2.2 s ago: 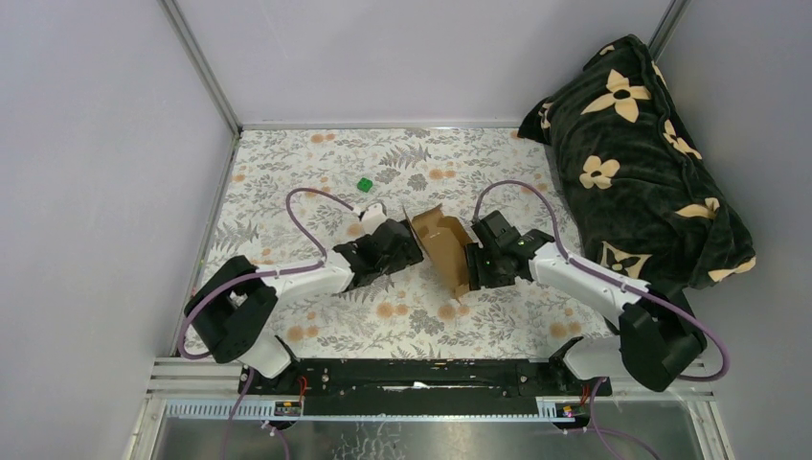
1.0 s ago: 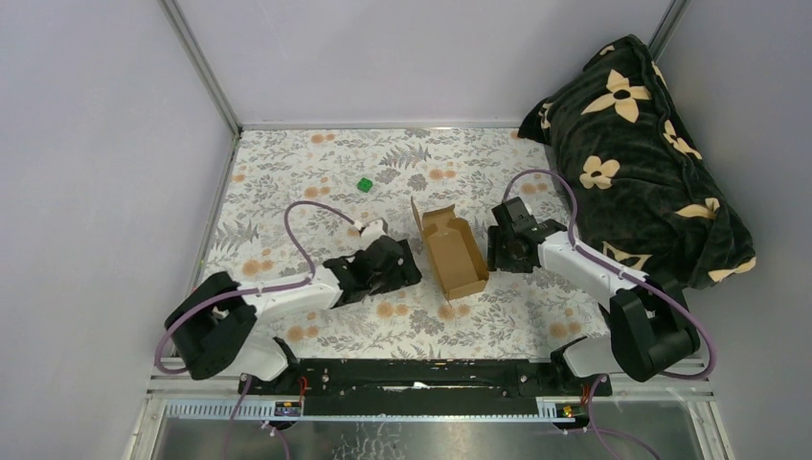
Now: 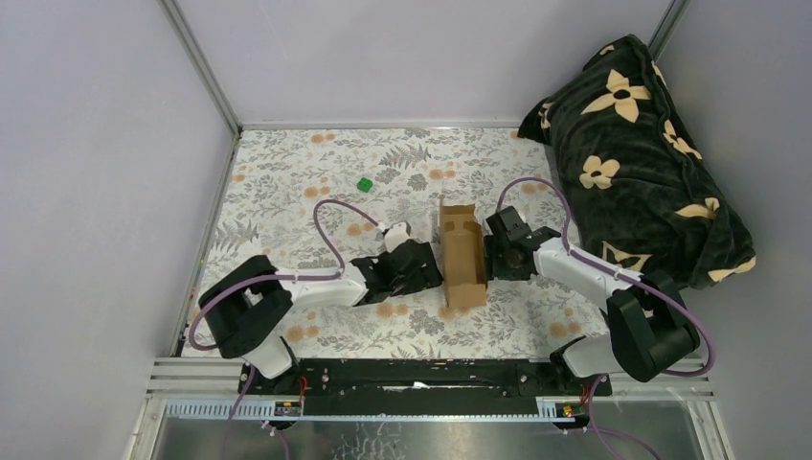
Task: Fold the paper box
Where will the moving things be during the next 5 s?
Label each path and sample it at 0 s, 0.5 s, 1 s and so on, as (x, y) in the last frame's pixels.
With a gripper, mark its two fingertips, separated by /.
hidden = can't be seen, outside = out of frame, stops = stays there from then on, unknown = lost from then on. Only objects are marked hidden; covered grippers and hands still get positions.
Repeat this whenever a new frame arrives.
brown cardboard box: (463, 257) (460, 257) (457, 257) (458, 257) (458, 256) (450, 259) (442, 252) (438, 244) stops
robot's left gripper: (412, 283)/(439, 275) (394, 277)/(421, 268) (386, 282)/(414, 273) (396, 268)/(424, 260) (399, 266)/(427, 259) (407, 259)/(435, 252) (403, 240)/(429, 234) (425, 217)/(446, 214) (431, 213)/(451, 211) (436, 210)/(455, 208) (439, 210)/(457, 208)
robot's right gripper: (490, 277)/(510, 277) (496, 256)/(516, 257) (497, 252)/(516, 253) (509, 260)/(527, 262) (497, 260)/(513, 262) (471, 269)/(486, 269) (448, 284)/(462, 284) (416, 277)/(431, 275) (468, 218)/(485, 219) (507, 235)/(520, 238) (504, 237)/(517, 240)

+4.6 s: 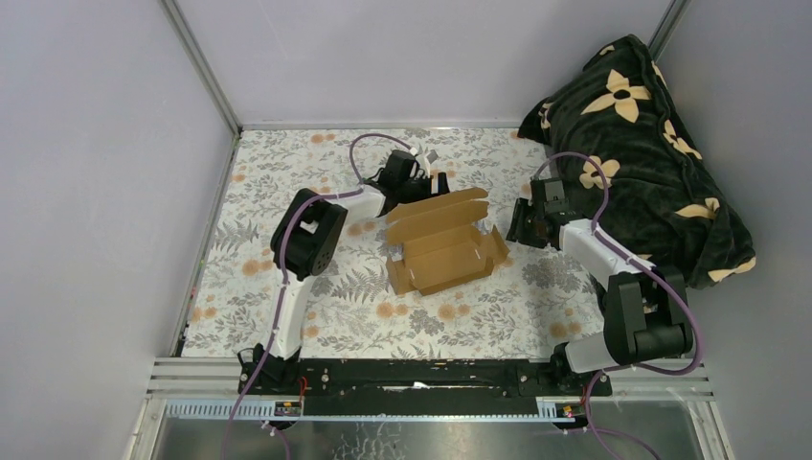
brown cardboard box: (443, 245) (443, 245) (443, 245) (443, 245) (438, 249) (431, 254) (425, 258) stops
robot's left gripper: (437, 210)/(455, 208) (440, 209)/(458, 208) (446, 209)/(463, 208) (448, 212)/(465, 211) (452, 215)/(468, 214) (455, 217)/(470, 216) (458, 219)/(472, 218) (460, 220)/(475, 219) (464, 223)/(478, 223) stops
robot's right gripper: (508, 237)/(521, 240) (503, 237)/(516, 239) (496, 239)/(510, 242) (488, 237)/(501, 240) (481, 237)/(493, 240) (469, 243)/(481, 244) (462, 249)/(474, 247) (460, 251)/(473, 249) (459, 248)/(472, 245) (463, 250)/(477, 247) (451, 311)/(463, 306)

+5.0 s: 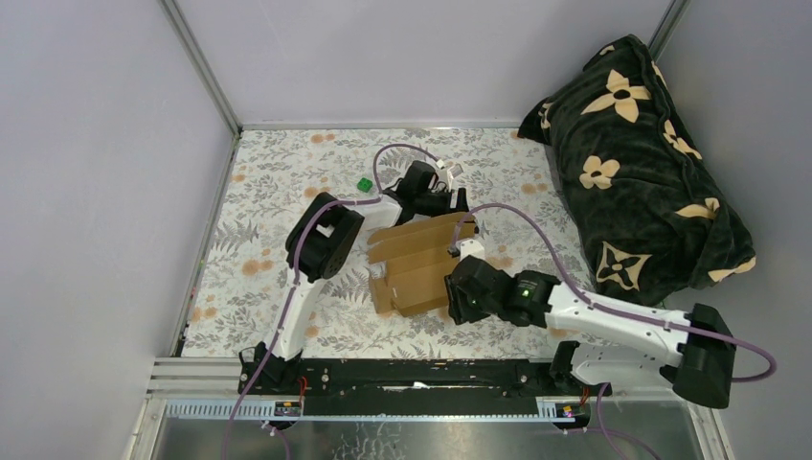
brown cardboard box: (425, 263) (425, 263) (424, 263) (419, 263) (417, 263) (417, 264) (416, 264) (416, 264) (416, 264) (409, 269) (408, 268)
robot's left gripper: (462, 226)/(476, 226) (460, 229)/(474, 229) (460, 230)/(473, 230) (459, 234)/(472, 235) (462, 238)/(474, 239) (462, 239)/(474, 239) (463, 241)/(475, 242) (464, 242)/(476, 243) (465, 242)/(475, 243) (456, 240)/(466, 238) (451, 236)/(462, 231)
robot's right gripper: (450, 311)/(463, 307) (444, 312)/(456, 308) (437, 305)/(451, 301) (431, 296)/(444, 291) (427, 285)/(440, 281) (426, 284)/(440, 279) (425, 278)/(439, 274) (421, 274)/(437, 270) (420, 274)/(435, 270) (419, 266)/(437, 261) (462, 242)/(481, 242)

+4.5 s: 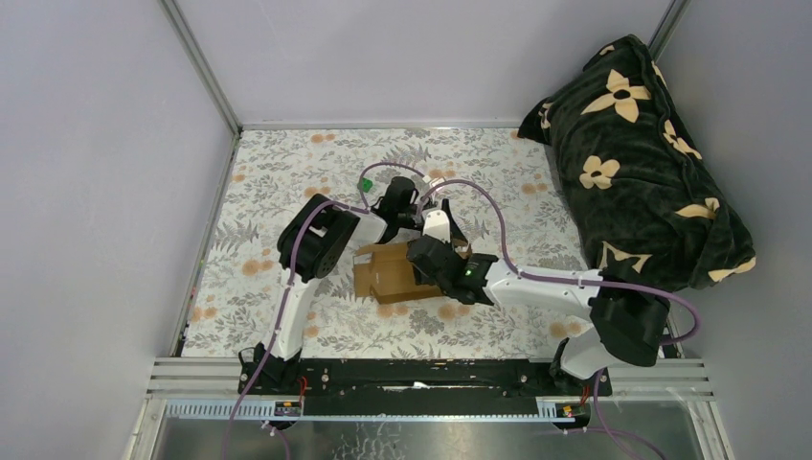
brown cardboard box: (409, 269) (408, 268) (408, 267) (405, 267) (399, 269) (394, 268) (393, 265) (392, 261) (391, 258) (391, 257) (399, 253)
robot's left gripper: (456, 241)/(466, 238) (451, 235)/(461, 230) (450, 233)/(460, 228) (450, 234)/(460, 229) (450, 234)/(460, 229) (451, 234)/(460, 229) (420, 202)/(432, 193) (379, 158)/(396, 148) (363, 191)/(383, 179) (345, 199)/(365, 183) (343, 199)/(363, 184)
robot's right gripper: (419, 265)/(437, 260) (464, 243)/(484, 243) (474, 262)/(490, 264) (460, 262)/(475, 264) (451, 262)/(464, 264) (445, 266)/(458, 267) (453, 260)/(469, 258) (423, 287)/(436, 274) (410, 310)/(417, 291) (398, 317)/(402, 302) (388, 300)/(389, 299)

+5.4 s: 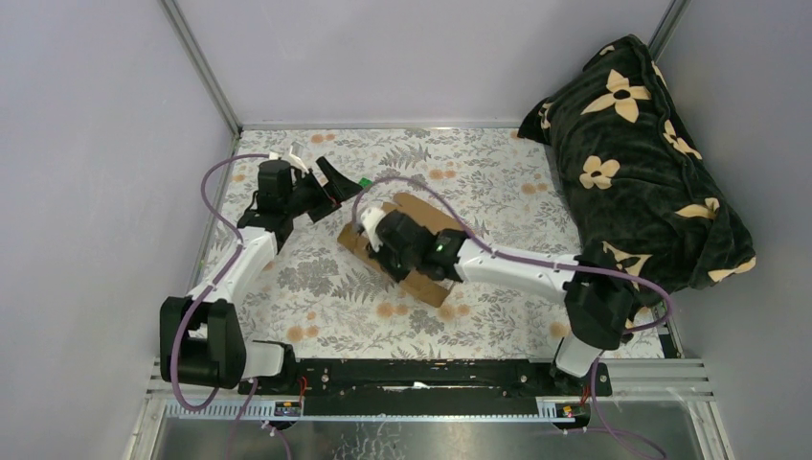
brown cardboard box: (409, 249) (424, 268) (419, 270) (415, 267) stops
robot's left gripper: (340, 201)/(360, 186) (335, 207)/(357, 191) (334, 223)/(355, 209) (370, 239)/(391, 231) (367, 252)/(389, 245) stops
robot's right gripper: (384, 267)/(384, 267) (392, 248)/(392, 248) (395, 251)/(395, 252) (400, 246)/(400, 247) (392, 241)/(393, 242) (392, 242)/(397, 250) (431, 207)/(437, 216) (412, 187)/(416, 194) (405, 185)/(409, 191) (392, 197)/(396, 203) (394, 208)/(397, 213)

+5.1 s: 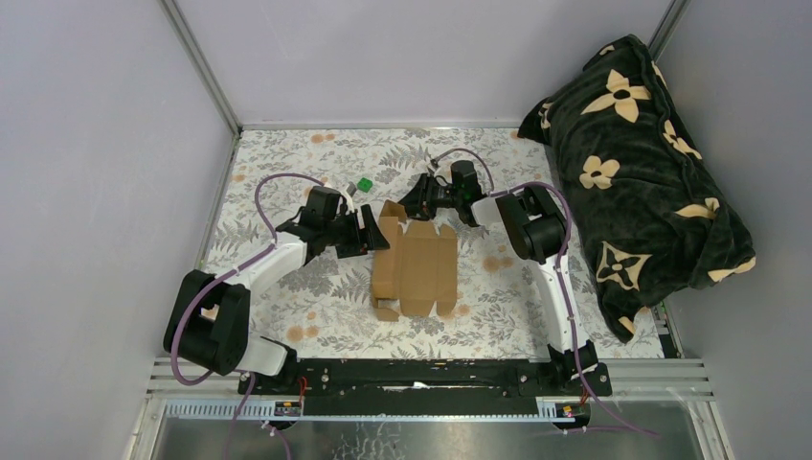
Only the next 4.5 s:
brown cardboard box: (415, 264) (415, 264) (415, 264) (415, 264) (416, 267) (417, 272) (417, 275) (417, 277) stops
robot's right gripper: (394, 208)/(397, 213) (395, 211)/(397, 216) (395, 191)/(397, 196) (392, 192)/(394, 197) (379, 203)/(381, 208) (384, 216)/(386, 221) (384, 213)/(385, 218) (384, 214)/(386, 219) (389, 219)/(390, 224) (396, 235)/(397, 240)

